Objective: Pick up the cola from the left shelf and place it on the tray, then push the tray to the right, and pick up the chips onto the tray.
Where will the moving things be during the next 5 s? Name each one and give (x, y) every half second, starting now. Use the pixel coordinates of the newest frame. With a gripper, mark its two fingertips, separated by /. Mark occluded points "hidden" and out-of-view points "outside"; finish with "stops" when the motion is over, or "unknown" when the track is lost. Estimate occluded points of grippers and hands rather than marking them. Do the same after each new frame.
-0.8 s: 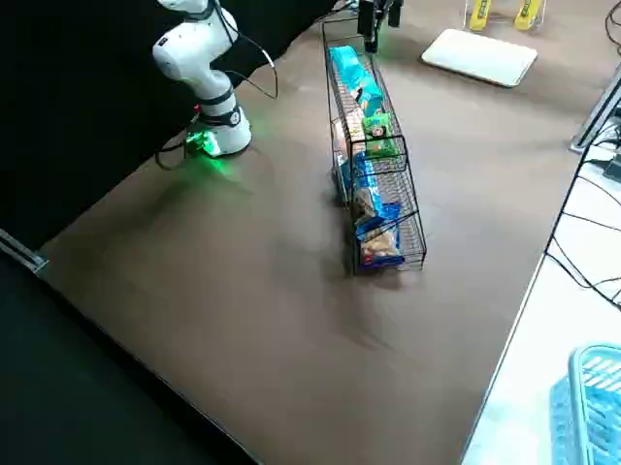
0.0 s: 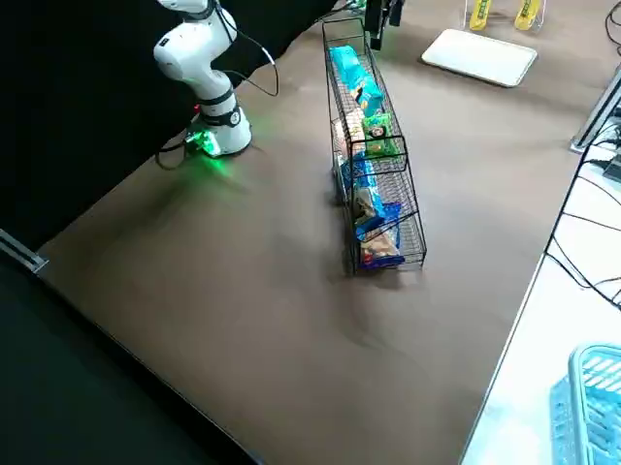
light blue chips bag: (367, 95) (367, 95) (367, 95) (367, 95) (367, 95) (367, 96) (369, 96) (371, 95) (373, 95) (374, 94) (380, 82)
left gripper: (376, 49)/(395, 25) (360, 81)/(382, 59) (360, 91)/(380, 69) (362, 99)/(379, 78) (356, 98)/(371, 81) (357, 99)/(369, 86) (361, 99)/(371, 89) (366, 97)/(374, 89) (371, 95)/(377, 90) (373, 93)/(379, 90) (379, 82)/(385, 78)

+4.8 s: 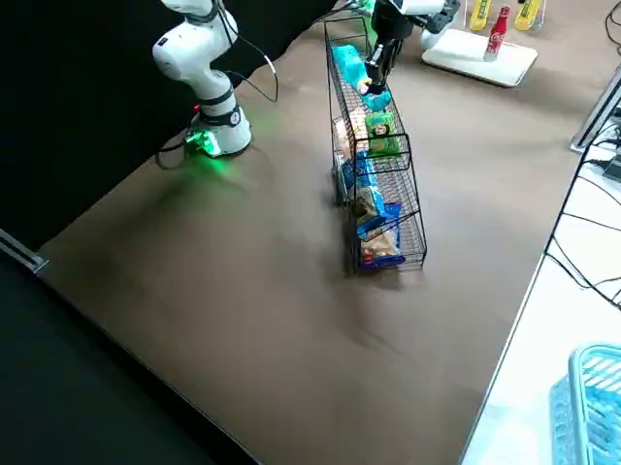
light blue chips bag: (375, 94) (387, 64) (399, 39) (404, 39) (408, 53) (411, 76) (415, 94) (417, 110) (415, 121) stops
red cola bottle: (497, 36) (497, 36) (497, 36) (498, 36) (499, 38) (486, 50) (455, 73) (433, 89) (427, 93) stops
white rectangular tray: (479, 57) (479, 57) (479, 57) (480, 57) (482, 60) (471, 73) (444, 96) (424, 113) (418, 116) stops
left gripper: (374, 93)/(379, 89) (388, 64)/(393, 61) (401, 40)/(407, 36) (409, 42)/(415, 39) (415, 58)/(421, 55) (418, 83)/(424, 80) (421, 102)/(427, 99) (421, 118)/(427, 116) (415, 127)/(423, 129) (412, 121)/(421, 123) (414, 95)/(421, 93)
right gripper: outside outside (501, 34)/(506, 35) (498, 37)/(502, 38) (494, 40)/(499, 41) (482, 51)/(487, 52) (458, 71)/(463, 72) (453, 74)/(458, 75) (485, 44)/(490, 45) (502, 28)/(506, 29) outside

